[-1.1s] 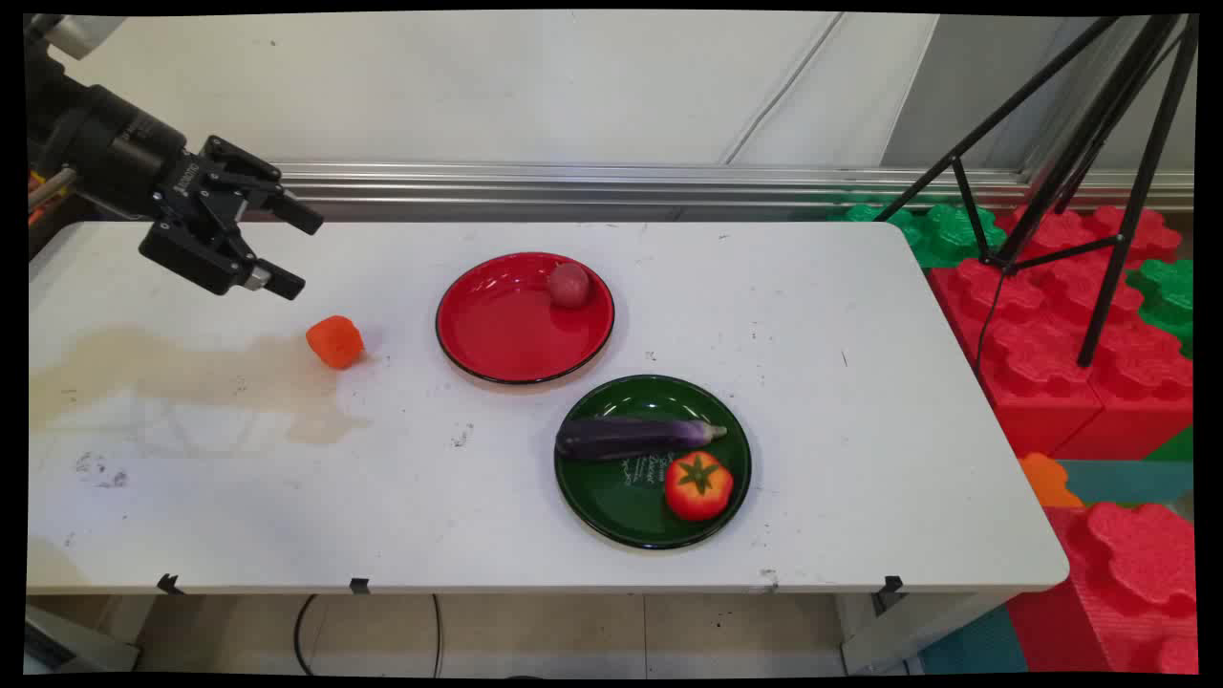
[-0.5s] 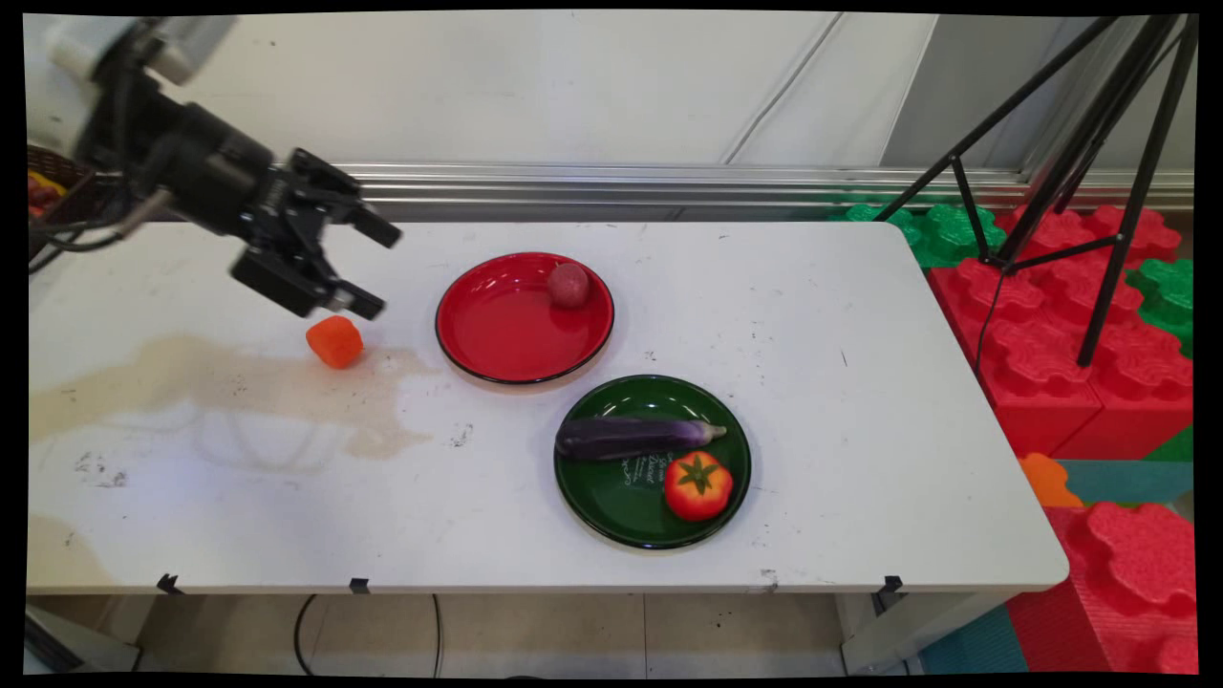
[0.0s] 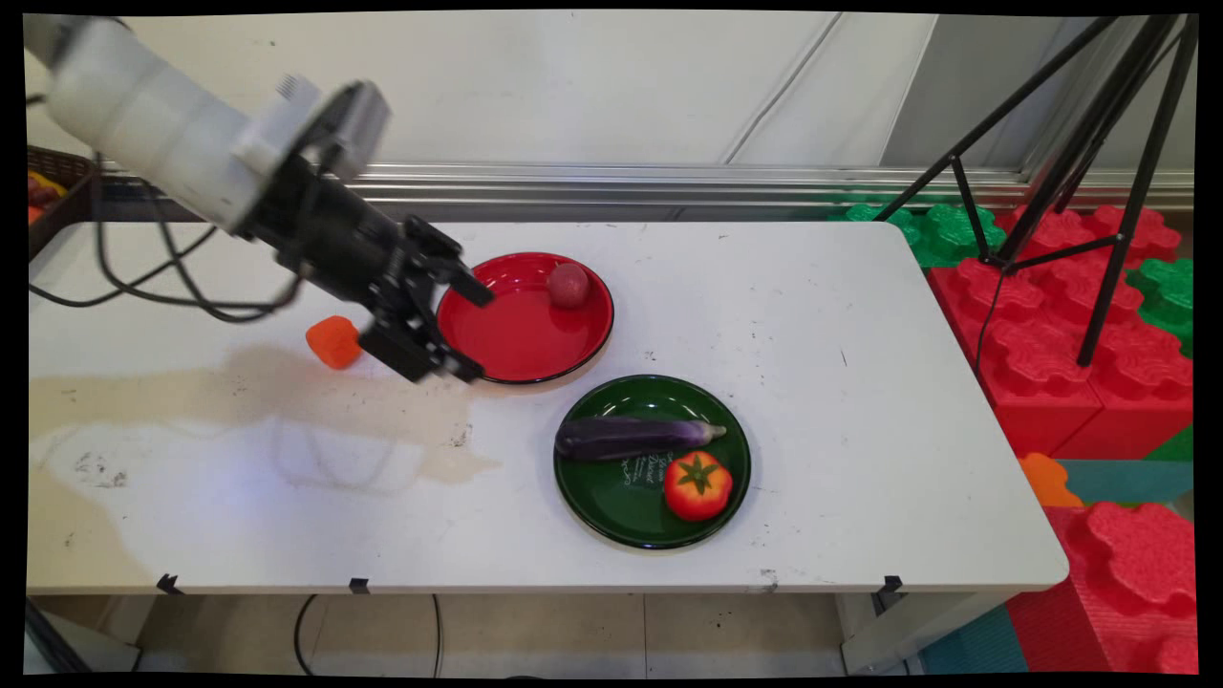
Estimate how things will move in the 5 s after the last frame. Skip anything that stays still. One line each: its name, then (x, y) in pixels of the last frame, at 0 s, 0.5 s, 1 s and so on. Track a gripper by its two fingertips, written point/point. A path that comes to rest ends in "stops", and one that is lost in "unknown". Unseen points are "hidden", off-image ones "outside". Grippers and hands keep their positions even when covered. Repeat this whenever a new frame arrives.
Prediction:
purple eggplant: (634, 438) (634, 438) (634, 438) (634, 438) (636, 439) (644, 443) (641, 433) (621, 409) (587, 384) (524, 361) (445, 363)
black two-finger gripper: (489, 298)/(478, 373) (541, 343)/(537, 414) (563, 367)/(560, 433) (583, 390)/(581, 451) (601, 410)/(598, 461) (613, 420)/(604, 448) (610, 410)/(600, 436) (588, 388)/(575, 411) (548, 359)/(531, 384) (486, 334)/(461, 359) (411, 336)/(380, 361)

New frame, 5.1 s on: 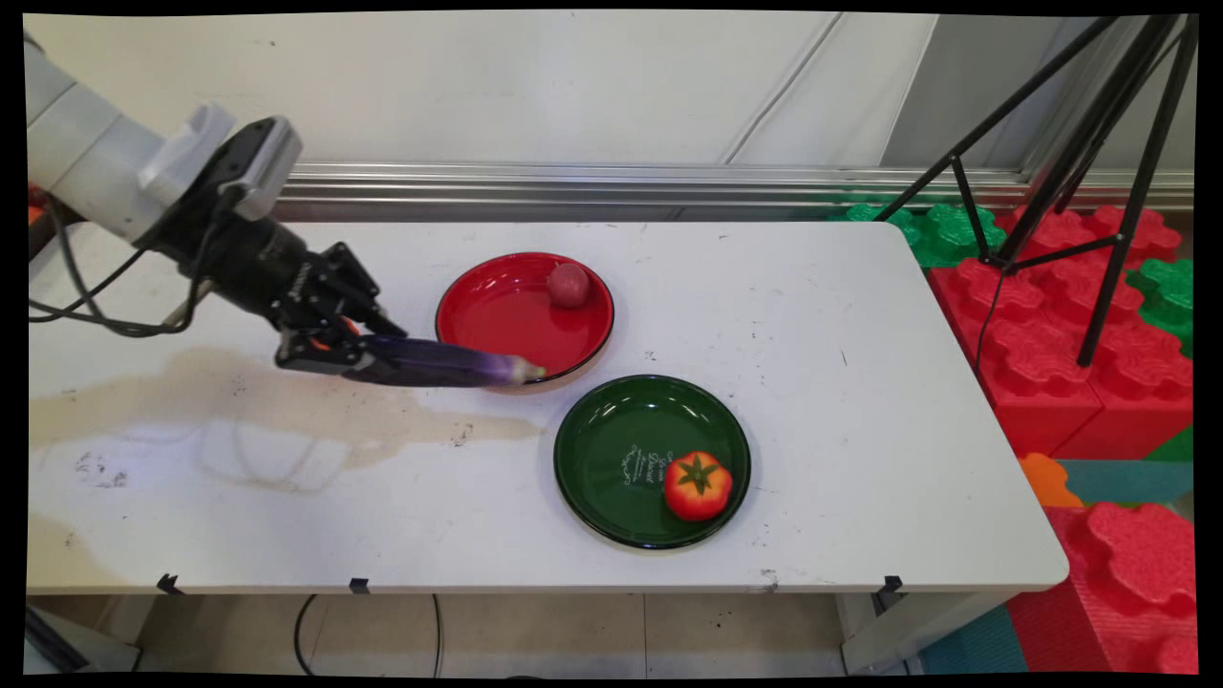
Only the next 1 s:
purple eggplant: (434, 363) (392, 391) (350, 419)
black two-finger gripper: (401, 336)/(369, 361) (362, 363)/(329, 388) (323, 390)/(289, 415)

